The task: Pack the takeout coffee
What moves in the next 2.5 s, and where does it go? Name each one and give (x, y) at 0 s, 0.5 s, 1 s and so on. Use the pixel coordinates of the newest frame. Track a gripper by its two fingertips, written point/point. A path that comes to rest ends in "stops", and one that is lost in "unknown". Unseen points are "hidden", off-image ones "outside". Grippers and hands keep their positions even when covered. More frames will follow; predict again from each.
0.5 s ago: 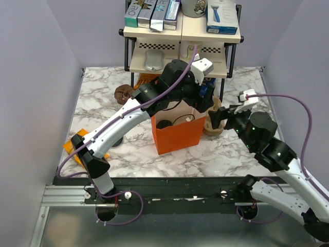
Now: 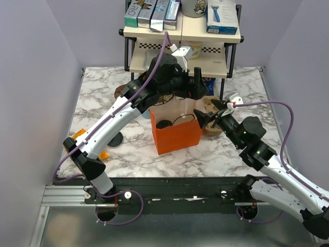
robot's left gripper: (191, 87)/(207, 91) (194, 88)/(209, 89) (194, 87)/(209, 89) (180, 81)/(197, 83) (159, 86)/(177, 87) (106, 114)/(122, 105)
robot's right gripper: (195, 109)/(211, 99) (189, 101)/(203, 94) (190, 95)/(191, 95) (188, 97)/(195, 93) (190, 91)/(207, 84) (227, 92)/(245, 99)

